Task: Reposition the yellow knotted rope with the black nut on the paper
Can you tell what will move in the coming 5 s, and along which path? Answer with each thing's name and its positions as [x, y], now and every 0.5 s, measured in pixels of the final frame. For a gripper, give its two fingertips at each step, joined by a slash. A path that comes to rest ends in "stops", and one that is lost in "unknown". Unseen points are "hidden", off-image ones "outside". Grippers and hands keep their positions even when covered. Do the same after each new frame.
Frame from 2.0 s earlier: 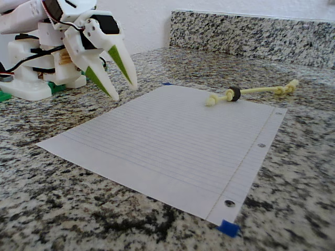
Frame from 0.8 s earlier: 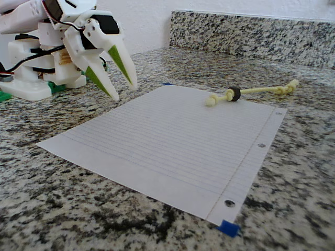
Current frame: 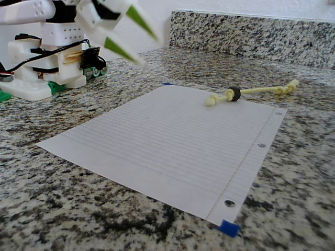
white gripper with green-striped fingers: [142, 65]/[162, 44] [162, 52]/[183, 35] [169, 55]/[192, 42] [176, 63]/[200, 54] [187, 72]/[210, 68] [196, 80]/[218, 80] [201, 88]/[221, 89] [204, 94]/[223, 96] [204, 97]/[222, 98] [205, 100]/[222, 101] [204, 102]/[220, 103]

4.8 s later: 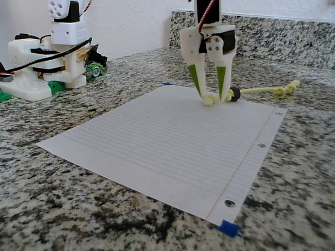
yellow knotted rope with black nut: [248, 93] [247, 92] [246, 92] [215, 92] [177, 92] [139, 92] [122, 102] [112, 115] [154, 114] [177, 112] [153, 113]
white gripper with green-striped fingers: [205, 101]/[221, 102] [203, 102]/[218, 103] [202, 102]/[214, 103] [163, 81]/[177, 81] [115, 54]/[130, 53] [66, 27]/[84, 24] [57, 23]/[75, 20] [57, 25]/[76, 22] [118, 48]/[134, 43] [147, 63]/[162, 57] [104, 56]/[121, 51]

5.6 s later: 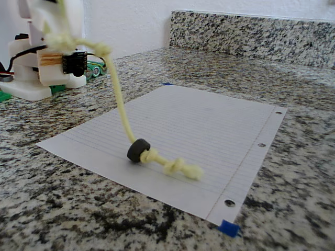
yellow knotted rope with black nut: [124, 114] [149, 115] [174, 116] [189, 117] stops
white gripper with green-striped fingers: [53, 48]/[72, 45] [95, 59]/[113, 51] [136, 70]/[154, 58] [165, 81]/[185, 67] [175, 90]/[199, 79] [185, 99]/[213, 91] [196, 113]/[222, 107] [202, 126]/[225, 120] [205, 137]/[225, 131] [204, 142]/[221, 134] [202, 144]/[216, 136]

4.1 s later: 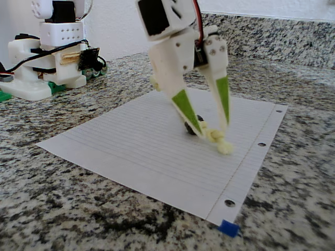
yellow knotted rope with black nut: [189, 118] [190, 117] [191, 116] [193, 115] [195, 115] [197, 116] [199, 116] [184, 98] [156, 82] [80, 72] [116, 78]
white gripper with green-striped fingers: [205, 140]/[226, 133] [203, 142]/[220, 135] [201, 145]/[214, 136] [199, 147]/[209, 137] [198, 147]/[207, 139] [196, 146]/[206, 141] [194, 145]/[205, 143] [156, 87]/[167, 83] [126, 40]/[137, 35] outside outside

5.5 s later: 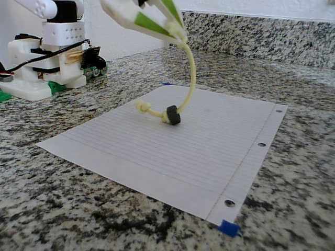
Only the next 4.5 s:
yellow knotted rope with black nut: [180, 88] [175, 94] [169, 101] [166, 105] stops
white gripper with green-striped fingers: [178, 42]/[185, 40] [176, 48]/[188, 41] [174, 54]/[191, 42] [161, 63]/[181, 47] [133, 76]/[156, 58] [126, 86]/[146, 71] [118, 96]/[136, 85] [113, 101]/[130, 93] stops

